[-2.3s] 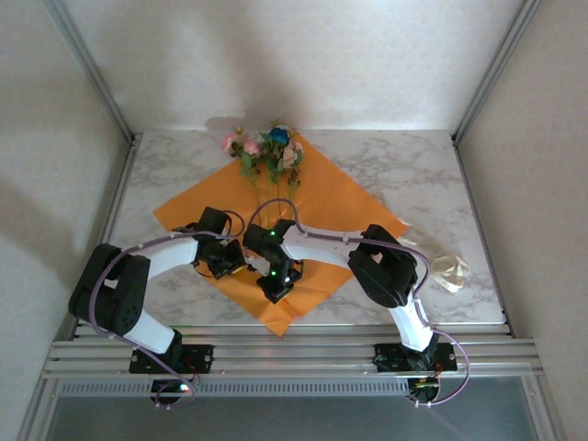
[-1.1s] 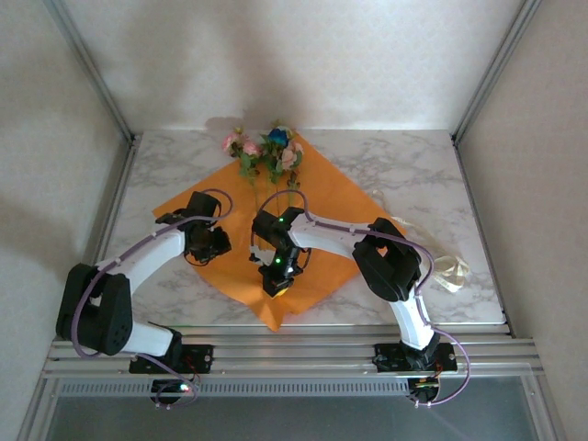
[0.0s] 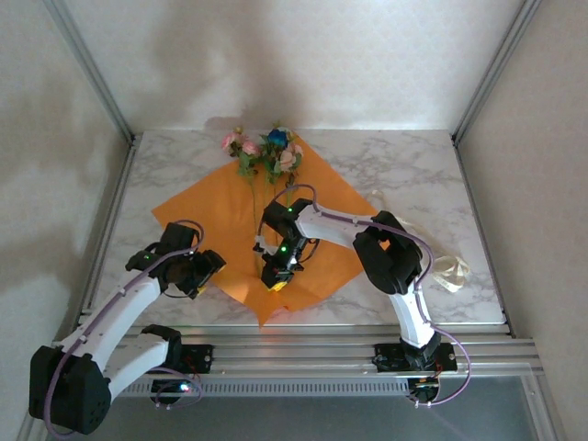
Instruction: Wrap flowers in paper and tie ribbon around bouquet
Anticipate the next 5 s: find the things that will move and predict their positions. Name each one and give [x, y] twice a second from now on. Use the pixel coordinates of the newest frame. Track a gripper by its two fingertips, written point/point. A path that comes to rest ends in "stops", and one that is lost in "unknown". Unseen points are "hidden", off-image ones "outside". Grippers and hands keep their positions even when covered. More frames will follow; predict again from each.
robot's left gripper: [205, 284]/[220, 267] [226, 278]/[230, 272] [230, 275]/[230, 275] [231, 271]/[231, 271] [231, 270]/[231, 270] [216, 275]/[230, 259] [212, 285]/[227, 266] [205, 286]/[218, 272] [200, 282]/[209, 274] [191, 288]/[204, 278] [210, 253]/[222, 244]
robot's right gripper: [268, 292]/[269, 292] [268, 291]/[269, 291] [274, 282]/[287, 276] [294, 305]/[299, 277] [278, 296]/[279, 272] [271, 288]/[271, 288] [269, 274]/[269, 274] [270, 268]/[270, 268] [268, 270]/[268, 270] [267, 272]/[267, 271] [265, 259]/[265, 259]

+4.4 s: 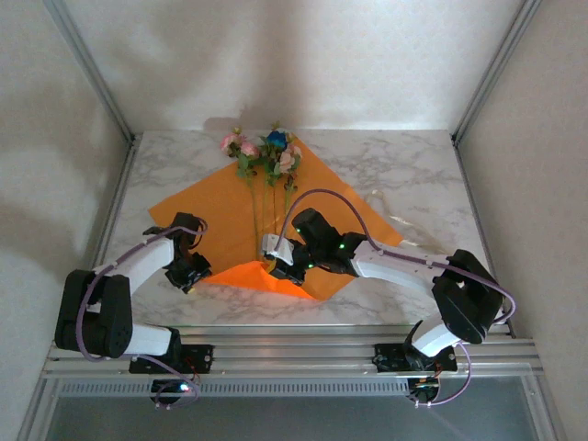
robot's left gripper: [193, 287]/[203, 279] [205, 255]/[217, 245] [238, 259]/[248, 253] [241, 268]/[253, 263] [244, 271]/[248, 269] stops
robot's right gripper: [267, 271]/[267, 271] [266, 262]/[266, 261] [269, 251]/[269, 251] [271, 246]/[271, 245] [275, 244]/[275, 244] [295, 237]/[309, 239] [285, 281]/[295, 294] [282, 272]/[287, 281] [286, 275]/[294, 291] [292, 274]/[295, 283] [301, 274]/[305, 283]

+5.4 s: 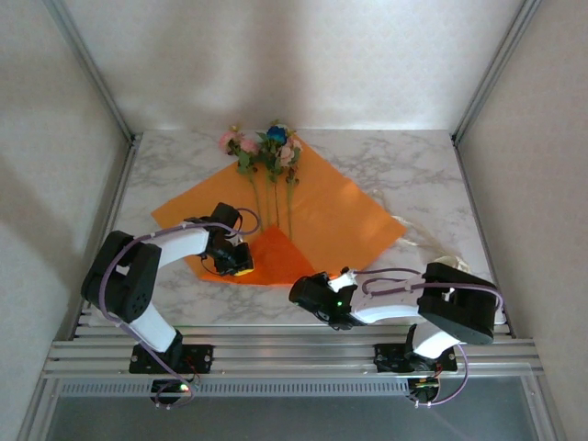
robot's left gripper: [247, 272]/[250, 271] [247, 272]/[250, 271] [248, 272]/[250, 271] [248, 272]/[250, 271] [248, 271]/[250, 270] [247, 271]/[250, 269] [220, 268]/[234, 257] [209, 280]/[218, 267] [212, 271]/[214, 269] [212, 271]/[219, 260] [222, 276]/[222, 276]
robot's right gripper: [315, 279]/[315, 280] [326, 276]/[327, 280] [319, 274]/[325, 284] [314, 282]/[314, 282] [332, 275]/[338, 280] [290, 272]/[290, 272] [296, 277]/[296, 277] stops

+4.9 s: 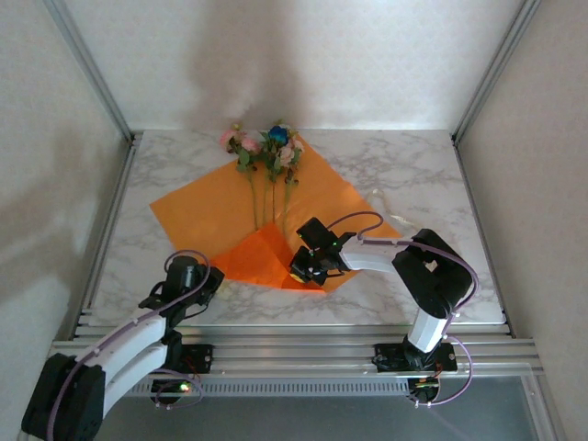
orange wrapping paper: [276, 222] [277, 222] [278, 222] [283, 220] [294, 216] [309, 215] [316, 215] [317, 215] [318, 215] [323, 216] [328, 217]
pink flower stem: [247, 177] [247, 177] [248, 176] [250, 177] [251, 177] [253, 176] [254, 176] [254, 176] [254, 176] [259, 179] [262, 180]
blue flower stem: [271, 174] [271, 174] [272, 173] [274, 173] [275, 173] [277, 173] [279, 173] [279, 173] [279, 173] [283, 174] [286, 175]
peach flower stem: [288, 185] [288, 185] [289, 184] [291, 184] [292, 184] [295, 183] [298, 182] [299, 182] [299, 182] [302, 183] [306, 184]
white flower stem: [277, 171] [277, 171] [277, 170] [279, 170] [280, 170] [283, 170] [286, 170] [286, 170] [286, 170] [289, 171] [292, 172]
robot's left gripper: [220, 276]/[221, 274] [224, 275]/[230, 265] [223, 269]/[223, 269] [228, 271]/[228, 271] [254, 270]/[254, 270] [266, 273]/[266, 273] [270, 279]/[270, 279] [273, 279]/[273, 279] [273, 279]/[273, 279] [261, 261]/[280, 265] [267, 269]/[281, 266]
robot's right gripper: [294, 277]/[295, 277] [294, 276]/[295, 277] [299, 273]/[300, 273] [274, 266]/[275, 266] [269, 271]/[269, 272] [275, 269]/[276, 270] [301, 241]/[310, 253] [297, 212]/[310, 227] [286, 224]/[296, 230] [308, 238]/[308, 238] [315, 239]/[316, 239]

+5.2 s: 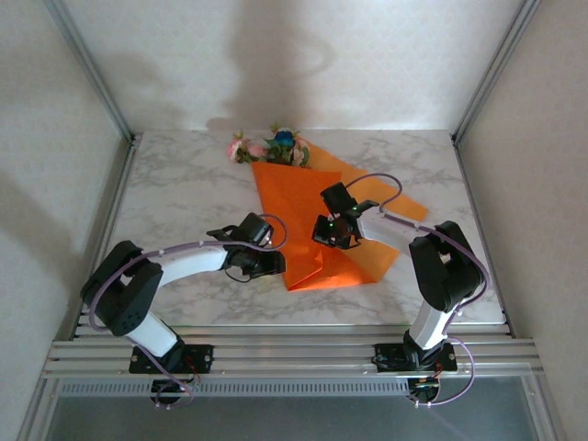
orange wrapping paper: [330, 217] [333, 217] [336, 216] [342, 214] stops
pink flower stem: [264, 181] [265, 182] [268, 182] [273, 182] [276, 183] stops
robot's left gripper: [271, 271]/[282, 269] [277, 261]/[290, 259] [284, 253]/[292, 251] [281, 245]/[290, 242] [280, 233]/[289, 228] [291, 223]/[291, 223] [281, 211]/[284, 209] [277, 197]/[281, 193] [270, 183]/[274, 179] [270, 172]/[270, 171] [262, 199]/[272, 188]
robot's right gripper: [319, 241]/[319, 241] [323, 238]/[324, 238] [329, 240]/[329, 240] [332, 239]/[332, 240] [337, 242]/[338, 242] [336, 242]/[336, 242] [335, 242]/[335, 242] [334, 241]/[334, 241] stops

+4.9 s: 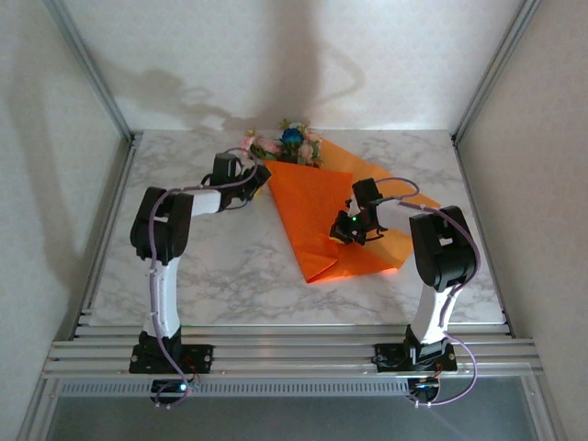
orange wrapping paper: [344, 213] [344, 213] [344, 213] [344, 213] [344, 213] [344, 212] [346, 213] [350, 213] [354, 213] stops
blue flower stem: [297, 174] [297, 174] [297, 174] [297, 174] [297, 174] [297, 174] [300, 174] [303, 175] [306, 176] stops
peach flower stem: [314, 182] [314, 182] [314, 182] [314, 182] [314, 182] [314, 182] [318, 183] [322, 184] [326, 184] stops
robot's left gripper: [262, 186]/[271, 176] [296, 249]/[307, 240] [302, 256]/[306, 252] [305, 266]/[315, 258] [313, 272]/[314, 272] [314, 278]/[314, 278] [303, 279]/[316, 272] [331, 238]/[336, 234] [342, 241]/[348, 238] [350, 245]/[355, 243] [361, 269]/[365, 267]
robot's right gripper: [331, 238]/[332, 239] [331, 238]/[332, 239] [331, 238]/[331, 239] [331, 238]/[331, 238] [330, 238]/[331, 238] [330, 238]/[331, 238] [334, 239]/[335, 239] [337, 239]/[341, 241] [386, 216]/[397, 228] [395, 245]/[408, 257] [397, 264]/[411, 278]

